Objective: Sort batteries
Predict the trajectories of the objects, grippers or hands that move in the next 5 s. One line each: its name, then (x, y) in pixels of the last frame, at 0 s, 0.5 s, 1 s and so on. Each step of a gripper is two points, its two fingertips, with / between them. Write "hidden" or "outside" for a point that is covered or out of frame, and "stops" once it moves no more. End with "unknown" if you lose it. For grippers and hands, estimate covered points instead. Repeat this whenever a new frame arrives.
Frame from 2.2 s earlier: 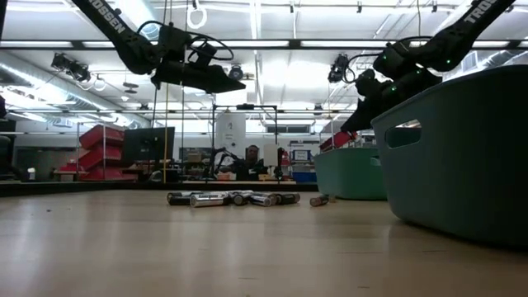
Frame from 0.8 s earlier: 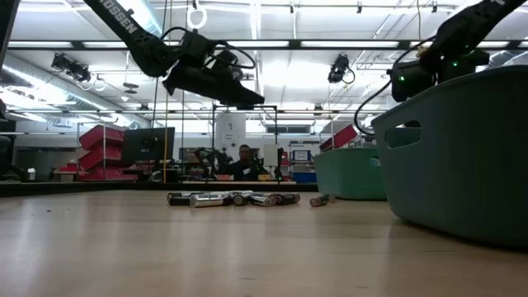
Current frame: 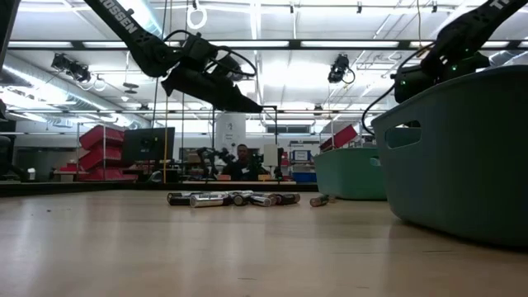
green plastic basket: (363, 173) (363, 173) (363, 173) (363, 173) (363, 173) (363, 173) (363, 173) (363, 173) (363, 173) (360, 172) (345, 166)
dark battery: hidden hidden (363, 74) (298, 33) (279, 41) (279, 42) (276, 53) (274, 58) stops
robot's left gripper: (262, 110)/(261, 110) (262, 110)/(262, 109) (274, 71)/(274, 68) (283, 49)/(282, 44) (283, 49)/(282, 44) (283, 49)/(283, 49) (280, 61)/(280, 61) (276, 61)/(276, 61) (276, 67)/(276, 66) stops
robot's right gripper: (453, 178)/(454, 178) (449, 164)/(450, 164) (351, 65)/(352, 66) (289, 18)/(289, 18) (274, 27)/(274, 28) (274, 29)/(275, 31) (284, 31)/(285, 33) (355, 115)/(361, 117) (361, 151)/(370, 153) (358, 169)/(361, 170) (346, 140)/(346, 140)

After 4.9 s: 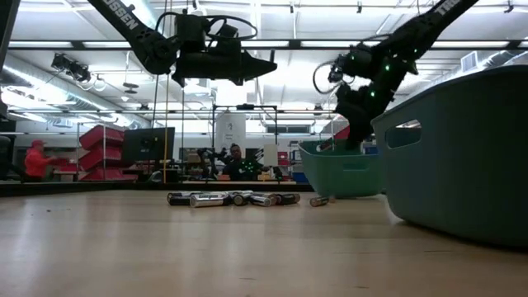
green plastic basket: (348, 169) (332, 154) (347, 160) (357, 165) (360, 171) stops
dark battery: (272, 59) (272, 59) (272, 59) (278, 59) (284, 59) (298, 81) (320, 117) (330, 123) hidden hidden hidden
robot's left gripper: (275, 68)/(275, 67) (275, 68)/(275, 68) (275, 69)/(275, 68) (284, 68)/(283, 67) (288, 71)/(288, 70) (296, 83)/(296, 82) (325, 128)/(326, 127) (329, 134)/(331, 132) (330, 134)/(332, 132) (304, 118)/(304, 115) (270, 123)/(268, 119)
robot's right gripper: (347, 147)/(347, 147) (330, 118)/(330, 118) (346, 136)/(346, 136) (356, 144)/(356, 144) (359, 144)/(360, 144) (359, 127)/(361, 127) (365, 81)/(366, 82) (361, 89)/(362, 90) (359, 93)/(361, 93) (370, 108)/(369, 109) (402, 155)/(402, 155)

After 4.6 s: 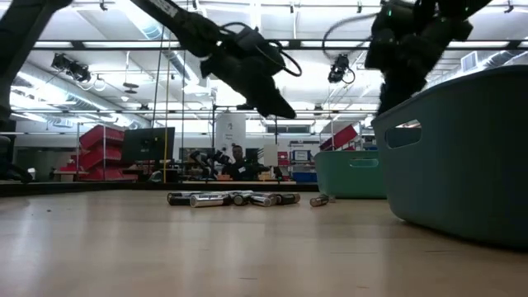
silver and black battery: (177, 197) (177, 197) (177, 197) (177, 197) (177, 197) (177, 197) (177, 197) (177, 197) (177, 197) (172, 197) (158, 197)
black and copper battery: (189, 195) (189, 195) (189, 195) (189, 195) (189, 195) (189, 195) (189, 195) (189, 195) (189, 195) (181, 194) (160, 194)
robot's left gripper: (293, 116)/(291, 113) (268, 127)/(266, 123) (222, 152)/(217, 146) (202, 177)/(199, 173) (219, 177)/(217, 176) (248, 117)/(248, 116) (238, 139)/(240, 139) (221, 160)/(224, 160) (230, 159)/(235, 157) (227, 192)/(232, 193) (224, 199)/(229, 201)
robot's right gripper: (377, 118)/(377, 119) (402, 159)/(402, 159) (402, 136)/(402, 136) (368, 101)/(368, 101) (372, 106)/(372, 106) (378, 102)/(378, 102) (377, 105)/(377, 105) (373, 101)/(373, 101) (371, 99)/(371, 99) stops

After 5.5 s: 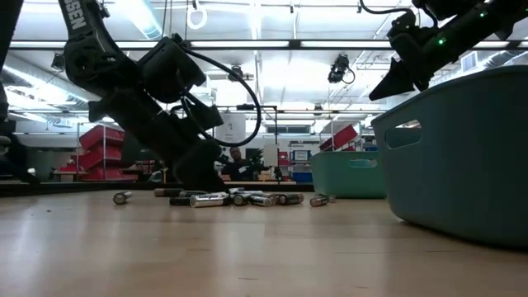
silver and black battery: (231, 192) (242, 88) hidden hidden hidden hidden hidden hidden hidden (304, 2) (318, 37)
silver and black battery: (122, 197) (110, 197) (107, 197) (109, 197) (111, 197) stops
black and copper battery: (169, 192) (176, 192) (181, 191) (185, 190) (188, 190) stops
robot's left gripper: (227, 193)/(228, 194) (256, 97)/(256, 97) (232, 0)/outside outside outside (284, 2)/(285, 1) outside outside (302, 1)/outside (298, 48)/(305, 46) (252, 90)/(262, 95)
robot's right gripper: (370, 97)/(370, 97) (364, 88)/(364, 88) (357, 73)/(357, 73) outside outside outside outside outside outside outside (313, 24)/(314, 26)

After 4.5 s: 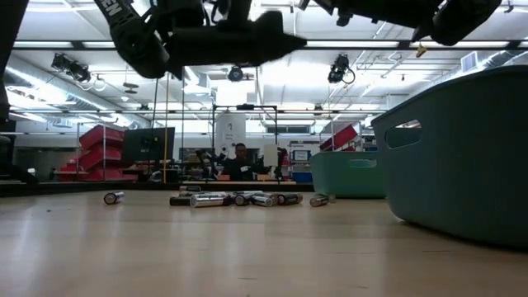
silver and black battery: (304, 2) (318, 37) (332, 73) (344, 97) (354, 106) (361, 115) hidden hidden hidden hidden hidden
robot's left gripper: (298, 48)/(305, 46) (252, 90)/(262, 95) (254, 97)/(255, 97) (228, 117)/(228, 117) (237, 114)/(237, 114) (244, 105)/(244, 105) (239, 109)/(239, 109) (202, 126)/(202, 126) (142, 157)/(142, 157) (115, 157)/(115, 157) (117, 155)/(122, 155)
robot's right gripper: outside (313, 24)/(314, 26) (318, 75)/(319, 77) (329, 91)/(331, 92) (338, 104)/(339, 105) (342, 139)/(343, 139) (338, 156)/(342, 156) (337, 95)/(339, 97) (341, 63)/(342, 66) (337, 74)/(338, 77) (337, 74)/(338, 77)

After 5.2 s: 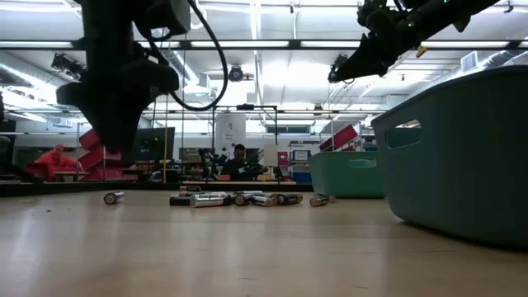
silver and black battery: (114, 197) (114, 197) (114, 197) (113, 197) (114, 197) (116, 197) (117, 197) (117, 181) (142, 144) (200, 81) (244, 32)
robot's left gripper: (112, 153)/(124, 153) (108, 165)/(124, 166) (97, 187)/(113, 191) (107, 183)/(122, 188) (112, 203)/(126, 207) (113, 204)/(126, 209) (114, 208)/(117, 210) (114, 191)/(115, 191) (144, 145)/(146, 145) (219, 64)/(220, 64) (253, 19)/(254, 18)
robot's right gripper: (337, 74)/(338, 77) (337, 69)/(336, 73) (337, 64)/(336, 68) (335, 61)/(334, 65) (334, 60)/(334, 64) (334, 59)/(334, 64) (334, 59)/(334, 64) (334, 62)/(334, 66) (334, 64)/(334, 67) (328, 47)/(329, 51) outside

